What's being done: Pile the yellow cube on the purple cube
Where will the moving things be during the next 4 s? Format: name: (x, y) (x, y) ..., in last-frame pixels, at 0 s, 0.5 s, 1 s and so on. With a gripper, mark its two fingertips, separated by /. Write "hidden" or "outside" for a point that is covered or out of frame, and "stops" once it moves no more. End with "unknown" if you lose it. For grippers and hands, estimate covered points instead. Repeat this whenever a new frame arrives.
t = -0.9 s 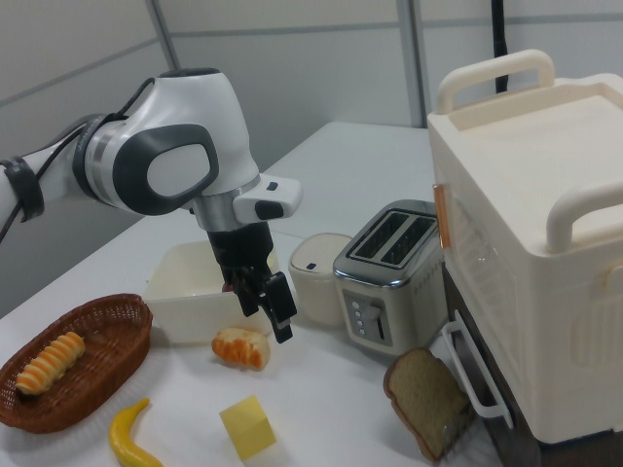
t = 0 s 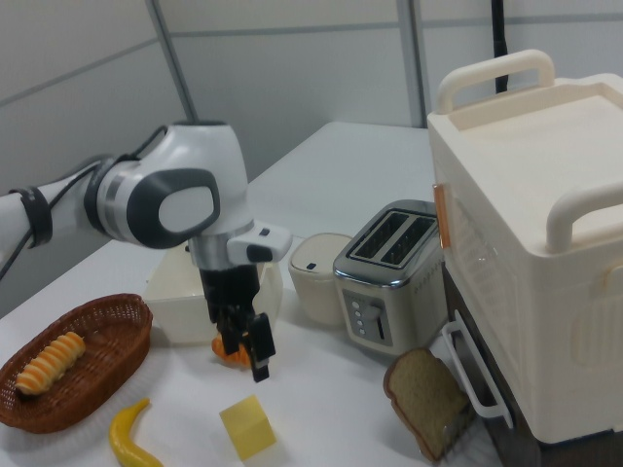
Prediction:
yellow cube: (248, 427) (248, 427) (266, 424) (284, 420) (294, 418) hidden hidden hidden hidden
gripper: (262, 378)/(235, 354) (248, 413)/(227, 388) (255, 441)/(236, 417) (270, 429)/(254, 413) outside outside outside (376, 445)/(329, 404) (275, 327)/(240, 302)

